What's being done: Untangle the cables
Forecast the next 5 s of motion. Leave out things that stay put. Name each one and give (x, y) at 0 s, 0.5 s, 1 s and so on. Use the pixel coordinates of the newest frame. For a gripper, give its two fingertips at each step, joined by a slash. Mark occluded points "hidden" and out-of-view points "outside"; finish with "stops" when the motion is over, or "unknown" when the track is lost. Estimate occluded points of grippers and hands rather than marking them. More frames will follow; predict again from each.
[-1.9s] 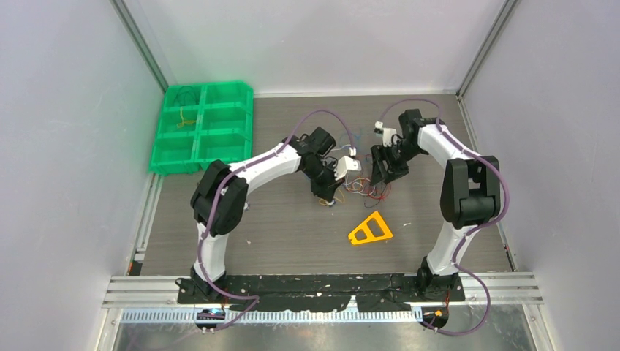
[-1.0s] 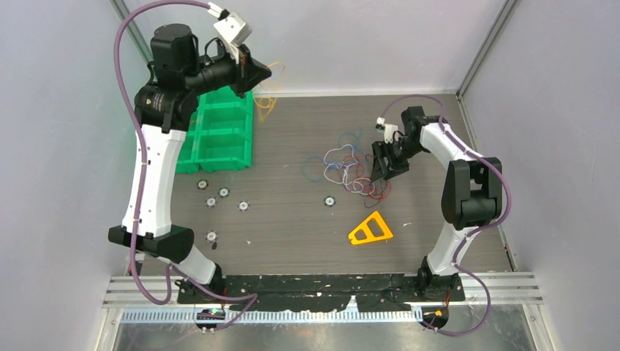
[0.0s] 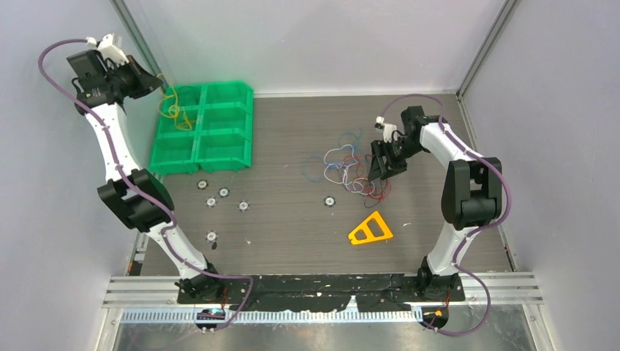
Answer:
yellow cable: (172, 107) (171, 114) (178, 123) stops
red cable: (368, 180) (368, 180) (368, 180) (368, 180) (368, 180) (368, 179) (367, 177) (366, 175) (361, 170) (351, 121) (350, 122)
white cable: (345, 170) (345, 170) (345, 170) (345, 170) (345, 170) (345, 170) (344, 171) (344, 173) (339, 175) (333, 158) (316, 162)
blue cable: (336, 161) (336, 161) (336, 161) (336, 161) (336, 161) (337, 162) (337, 163) (338, 165) (347, 169) (346, 165) (337, 169)
black cable: (371, 181) (371, 181) (371, 181) (371, 181) (371, 181) (371, 181) (371, 181) (371, 181) (366, 184) (358, 186) (350, 181)
robot's left gripper: (163, 81)/(163, 80) (163, 90)/(164, 89) (177, 115)/(179, 114) (158, 94)/(183, 91) (285, 130)/(300, 142) (307, 141)/(320, 153) (301, 135)/(315, 149) (290, 125)/(304, 144) (339, 124)/(346, 140) (320, 166)/(323, 168) (285, 166)/(286, 166)
robot's right gripper: (369, 179)/(381, 178) (371, 183)/(383, 182) (373, 188)/(386, 186) (374, 174)/(387, 171) (366, 161)/(379, 158) (367, 169)/(379, 166) (354, 172)/(358, 169) (352, 137)/(352, 136) (331, 111)/(331, 111) (382, 22)/(383, 21) outside

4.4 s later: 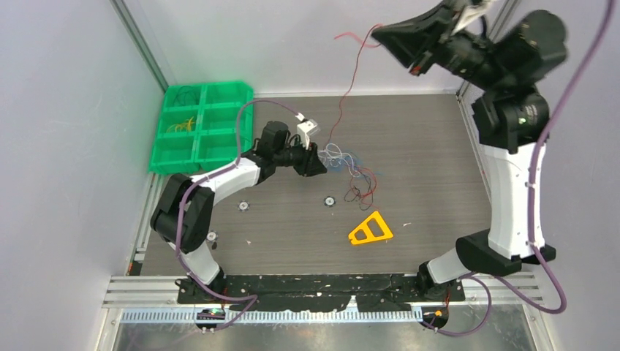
red cable: (351, 121) (351, 118) (345, 153) (340, 181) (340, 181) (339, 181) (335, 169) (358, 117) (367, 99) (364, 87) (367, 84)
white cable: (335, 157) (317, 162) (307, 166) (300, 169) (300, 170) (298, 170) (297, 168) (296, 170) (291, 174) stops
blue cable: (347, 165) (338, 169) (323, 169) (309, 170) (305, 174) (303, 175) (306, 179) stops
black cable: (358, 187) (352, 181) (340, 182) (329, 183) stops
robot's left gripper: (323, 166)/(326, 169) (292, 165)/(293, 165) (268, 177)/(268, 177) (275, 176)/(276, 176) (277, 177)/(277, 178) (276, 174)/(277, 174) (271, 173)/(272, 173) (269, 177)/(269, 177) (265, 144)/(283, 154) (328, 149)/(340, 168) (353, 155)/(362, 175)
robot's right gripper: (372, 32)/(373, 31) outside outside (370, 162)/(374, 158) (311, 188)/(319, 176) (302, 201)/(310, 192) (315, 167)/(315, 166) (361, 67)/(362, 66) (370, 38)/(371, 37) (371, 12)/(371, 11) (372, 1)/(373, 0)

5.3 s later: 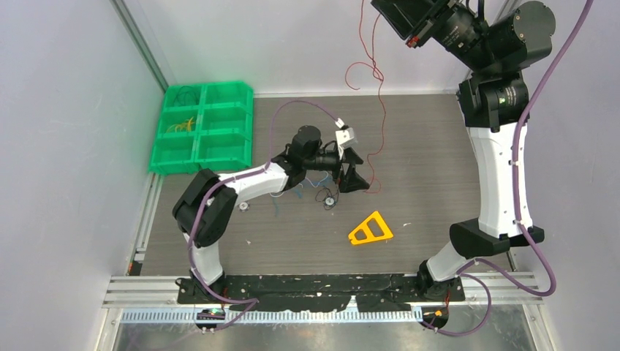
red cable: (370, 85) (367, 82) (364, 110) (335, 157) (335, 161) (334, 166) (336, 173) (334, 179) (326, 184) (307, 203) (297, 220)
robot's left gripper: (363, 163)/(369, 185) (371, 179)/(372, 190) (331, 159)/(331, 160) (328, 156)/(328, 157) (319, 164)/(319, 165) (315, 164)/(315, 165) (314, 171)/(314, 172) (320, 163)/(320, 164) (323, 167)/(323, 173) (325, 172)/(326, 176) (290, 211)/(290, 212)
robot's right gripper: outside outside (369, 76)/(369, 76) (329, 136)/(329, 135) (332, 132)/(332, 132) (330, 146)/(330, 145) (330, 153)/(329, 152) (329, 156)/(329, 156) (323, 156)/(323, 156) (314, 153)/(314, 153) (330, 168)/(336, 161)

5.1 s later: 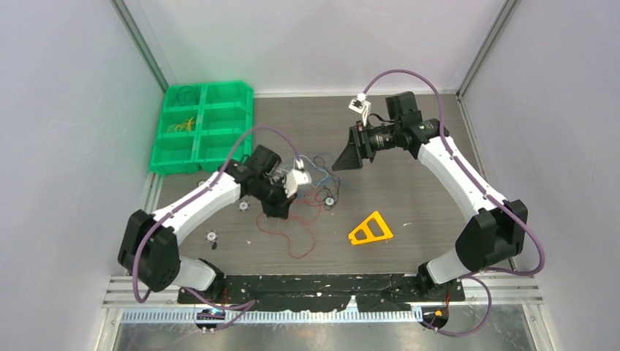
red cable: (295, 222) (302, 225) (299, 226) (295, 227) (290, 229) (288, 231) (288, 230) (283, 214) (252, 175) (202, 148) (194, 153)
robot's left gripper: (288, 217)/(288, 218) (275, 216)/(274, 243) (291, 222)/(277, 249) (306, 215)/(293, 233) (294, 224)/(286, 234) (290, 229)/(278, 243) (285, 234)/(284, 235) (287, 192)/(287, 193) (218, 108)/(219, 108) (145, 46)/(146, 47) (185, 80)/(186, 81)
robot's right gripper: (333, 168)/(339, 160) (346, 170)/(354, 163) (348, 171)/(356, 165) (351, 171)/(359, 166) (358, 169)/(365, 164) (357, 168)/(365, 164) (358, 168)/(365, 164) (358, 165)/(366, 161) stops

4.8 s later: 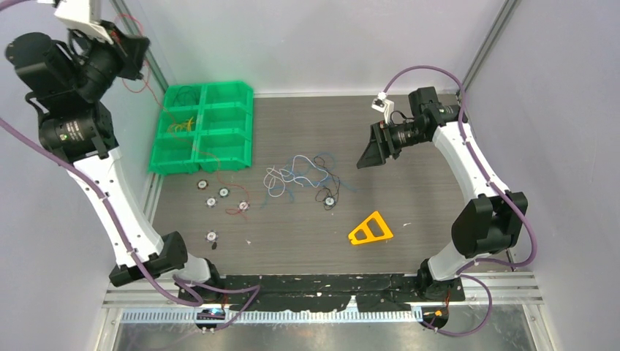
red cable: (180, 133) (224, 198) (227, 203) (227, 203) (228, 203) (230, 203) (220, 186) (185, 139) (176, 132) (176, 140) (175, 147)
robot's left gripper: (149, 37)/(150, 37) (217, 183)/(218, 184) (229, 195)/(232, 200) (231, 189)/(236, 211) (232, 194)/(236, 212) (231, 203)/(232, 204) (225, 175)/(225, 176) (169, 99)/(170, 99) (164, 115)/(164, 116) (181, 136)/(181, 136) (168, 152)/(171, 153)

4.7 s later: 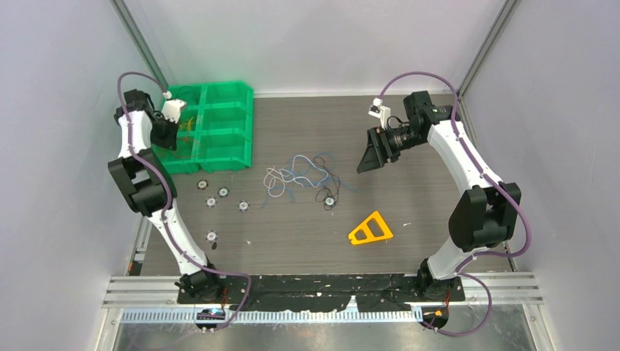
robot's left gripper: (175, 148)/(176, 148) (166, 149)/(179, 155) (159, 131)/(180, 140) (183, 144)/(197, 148) (173, 150)/(176, 150) (154, 111)/(185, 120) (292, 166)/(295, 187) (308, 180)/(308, 193) (308, 182)/(308, 183) (309, 156)/(309, 171) (297, 180)/(297, 182)
robot's right gripper: (357, 170)/(367, 166) (357, 173)/(366, 169) (357, 174)/(365, 170) (358, 177)/(365, 173) (358, 177)/(366, 174) (363, 178)/(373, 173) (362, 173)/(374, 169) (361, 182)/(373, 180) stops

